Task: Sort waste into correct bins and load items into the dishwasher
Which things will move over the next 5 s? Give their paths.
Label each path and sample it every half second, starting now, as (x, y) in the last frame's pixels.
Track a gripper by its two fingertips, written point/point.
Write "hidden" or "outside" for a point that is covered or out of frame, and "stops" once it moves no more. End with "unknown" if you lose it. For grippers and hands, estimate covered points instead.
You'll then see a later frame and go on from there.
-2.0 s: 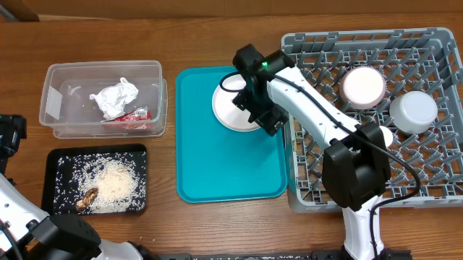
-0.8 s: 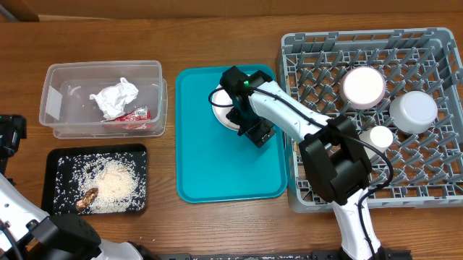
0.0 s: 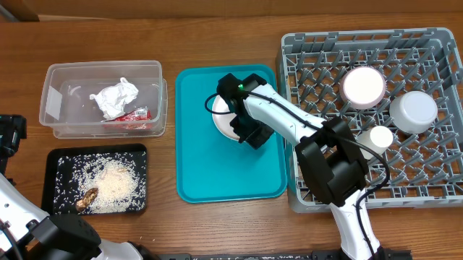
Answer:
pale pink plate: (239, 112) (235, 109) (263, 73) (328, 35) (345, 40) (338, 46) (334, 47) (331, 48) (332, 45) (332, 42) (331, 40)
robot's right gripper: (251, 139)/(258, 144) (256, 137)/(256, 138) (298, 71)/(298, 71) (388, 43)/(388, 43) (382, 62)/(383, 62) (365, 56)/(365, 56) (364, 63)/(365, 63) (361, 64)/(361, 64) (359, 64)/(359, 65) (360, 61)/(360, 61) (358, 59)/(358, 59)

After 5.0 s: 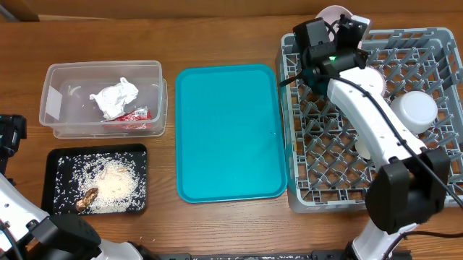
pale pink plate: (331, 40) (326, 52) (325, 60) stops
robot's right gripper: (358, 59)/(358, 59) (347, 61)/(361, 65) (329, 60)/(369, 76) (338, 96)/(382, 115) (357, 133)/(401, 153) (337, 131)/(377, 148) (320, 117)/(358, 133) (330, 132)/(369, 149) (345, 162)/(386, 178) (345, 163)/(386, 179) (347, 173)/(389, 190)

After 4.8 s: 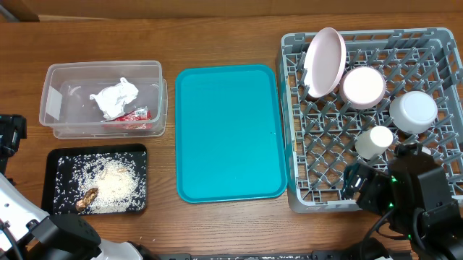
robot's right gripper: (347, 170)/(389, 187) (352, 157)/(393, 173) (365, 147)/(402, 161) (352, 141)/(385, 148) (356, 139)/(389, 145) (353, 138)/(385, 142) (347, 142)/(380, 147) stops

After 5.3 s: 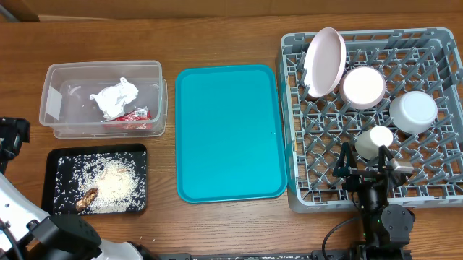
robot's left gripper: (13, 186)/(27, 141) (30, 181)/(54, 141) (86, 151)/(122, 131) (111, 156)/(148, 147) (109, 161)/(147, 153) (108, 151)/(148, 145) (112, 148)/(153, 145) (121, 154)/(160, 151) stops

